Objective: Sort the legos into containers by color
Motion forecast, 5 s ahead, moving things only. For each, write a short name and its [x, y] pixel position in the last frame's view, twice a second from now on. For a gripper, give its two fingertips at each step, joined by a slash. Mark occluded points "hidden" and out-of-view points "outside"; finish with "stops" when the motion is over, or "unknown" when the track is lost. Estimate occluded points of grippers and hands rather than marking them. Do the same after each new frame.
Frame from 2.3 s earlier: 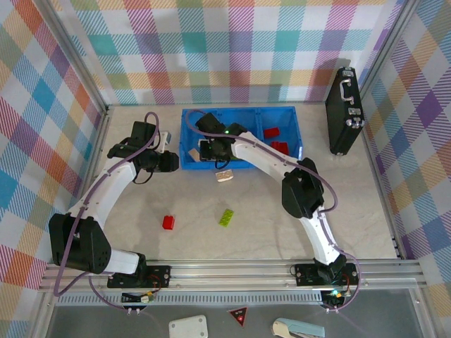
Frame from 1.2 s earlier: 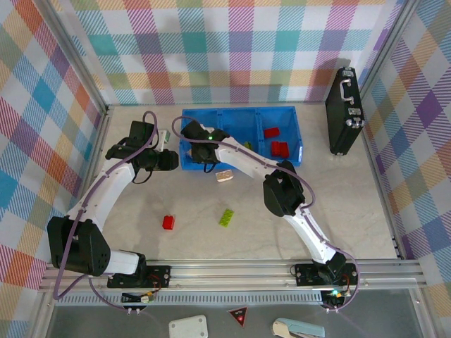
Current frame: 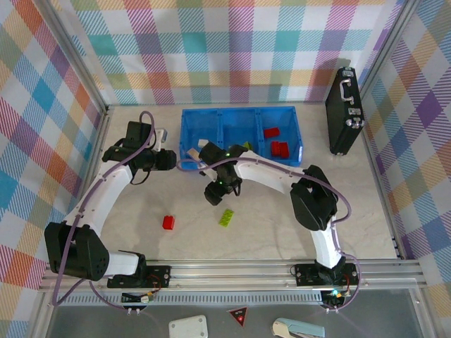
green lego brick: [226, 218] [226, 218] [226, 218] [226, 218] [226, 218] [226, 215] [228, 204] [232, 184] [233, 164] [235, 151] [235, 149]
robot's right gripper: [214, 200]/[227, 188] [214, 221]/[225, 203] [218, 226]/[229, 206] [221, 229]/[231, 211] [221, 228]/[229, 214] [223, 227]/[230, 213] [224, 207]/[234, 195] [225, 184]/[240, 179] [226, 160]/[242, 158] [228, 145]/[244, 144] [232, 144]/[247, 143]

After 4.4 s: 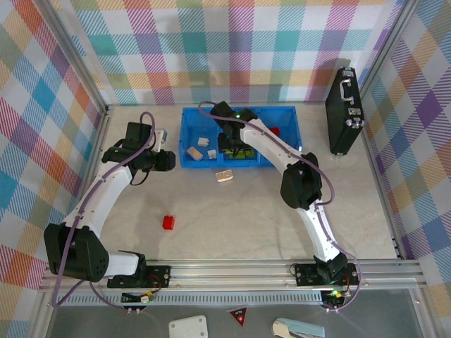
robot's left gripper: [161, 160]/[171, 161] [161, 160]/[171, 161] [161, 162]/[172, 162] [162, 162]/[172, 163] [162, 162]/[172, 163] [162, 162]/[172, 162] [162, 170]/[173, 170] [162, 200]/[174, 199] [161, 218]/[175, 215] [166, 220]/[177, 218] [169, 220]/[177, 218]
robot's right gripper: [227, 148]/[243, 147] [232, 143]/[247, 143] [229, 141]/[244, 140] [226, 137]/[243, 136] [225, 135]/[242, 134] [221, 139]/[238, 137] [222, 160]/[240, 156] [229, 171]/[247, 167] [232, 176]/[250, 173] stops

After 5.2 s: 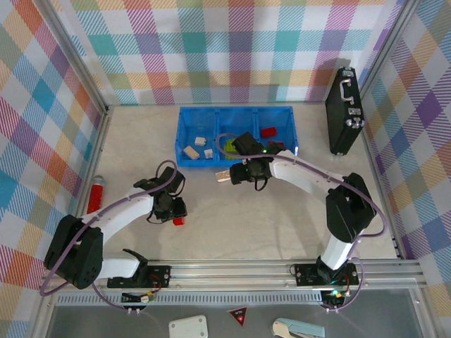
red lego brick: [178, 219] [199, 191] [224, 167] [233, 162] [240, 160] hidden hidden hidden hidden hidden [267, 154]
robot's left gripper: [174, 216]/[182, 214] [196, 188]/[202, 185] [221, 166]/[226, 162] [232, 163]/[236, 158] [233, 163]/[237, 156] [229, 168]/[235, 161] [220, 177]/[228, 171] [215, 182]/[223, 177] [211, 186]/[221, 181] [210, 181]/[220, 178] [209, 175]/[225, 171]
robot's right gripper: [236, 178]/[255, 174] [235, 183]/[252, 182] [225, 175]/[241, 173] [229, 170]/[240, 169] [233, 167]/[241, 165] [255, 161]/[264, 161] [271, 152]/[280, 152] [270, 151]/[278, 152] [264, 152]/[274, 153] [267, 147]/[278, 148] [274, 157]/[285, 159]

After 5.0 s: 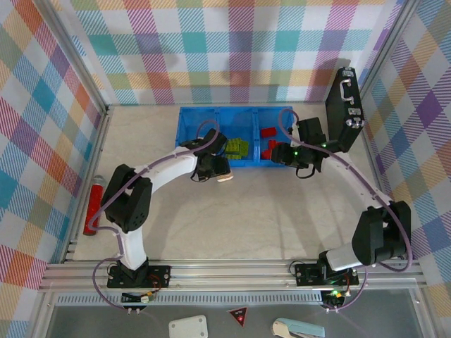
robot's left gripper: [209, 175]/[224, 171] [213, 174]/[231, 169] [215, 177]/[234, 173] [213, 178]/[232, 175] [215, 177]/[230, 174] [212, 178]/[227, 176] [201, 173]/[217, 170] [184, 158]/[199, 155] [189, 135]/[204, 133] [189, 127]/[204, 127] [192, 124]/[208, 124]
robot's right gripper: [274, 157]/[285, 159] [276, 160]/[288, 162] [277, 162]/[289, 165] [278, 162]/[290, 165] [278, 163]/[290, 165] [278, 162]/[291, 165] [280, 163]/[292, 165] [281, 165]/[294, 167] [282, 165]/[295, 168] [284, 167]/[297, 170] [287, 171]/[300, 173]

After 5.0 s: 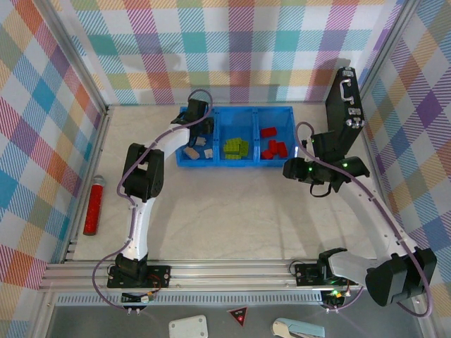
blue three-compartment bin: [237, 137] [236, 137] [231, 141] [228, 143] [231, 144] [234, 141] [236, 141] [239, 147] [240, 150] [240, 153] [244, 158]
green lego brick: [233, 144] [233, 144] [229, 146] [226, 149] [228, 150] [231, 147] [234, 146] [237, 153] [238, 155] [238, 157] [241, 162]
red lego brick: [267, 154] [267, 155] [264, 158] [261, 162] [264, 162] [267, 157] [270, 156] [273, 164] [274, 167] [275, 170] [276, 178]
small white lego brick: [209, 154] [208, 154] [203, 157] [199, 160] [202, 161] [207, 160] [209, 160] [211, 166] [212, 168] [212, 170] [214, 174]
robot's left gripper: [192, 124]/[207, 124] [191, 127]/[207, 126] [178, 130]/[201, 129] [177, 131]/[200, 131] [180, 134]/[202, 134] [183, 135]/[205, 133] [185, 133]/[207, 130] [189, 140]/[211, 139] [191, 141]/[213, 141] [192, 143]/[213, 143] [198, 147]/[217, 147]
robot's right gripper: [286, 171]/[299, 173] [286, 170]/[307, 173] [291, 172]/[317, 176] [293, 174]/[319, 177] [293, 173]/[320, 176] [293, 173]/[319, 177] [291, 173]/[318, 177] [288, 173]/[313, 176] [286, 172]/[312, 176] [286, 172]/[311, 176] [281, 174]/[302, 178]

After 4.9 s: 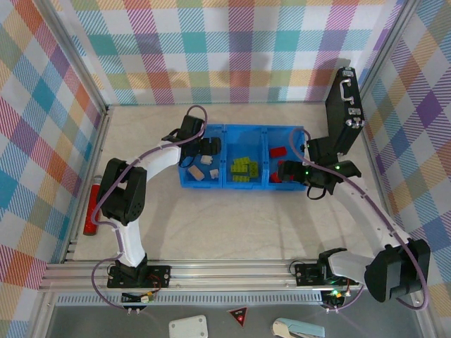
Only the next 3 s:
robot's left gripper: [197, 146]/[217, 146] [212, 149]/[212, 149] [190, 135]/[196, 134] [146, 156]/[169, 151] [139, 167]/[163, 162] [138, 162]/[162, 158] [140, 164]/[163, 161]
robot's right gripper: [282, 173]/[305, 177] [276, 175]/[293, 178] [285, 166]/[307, 168] [305, 166]/[331, 171] [317, 161]/[342, 169] [315, 155]/[341, 160] [319, 173]/[344, 181]

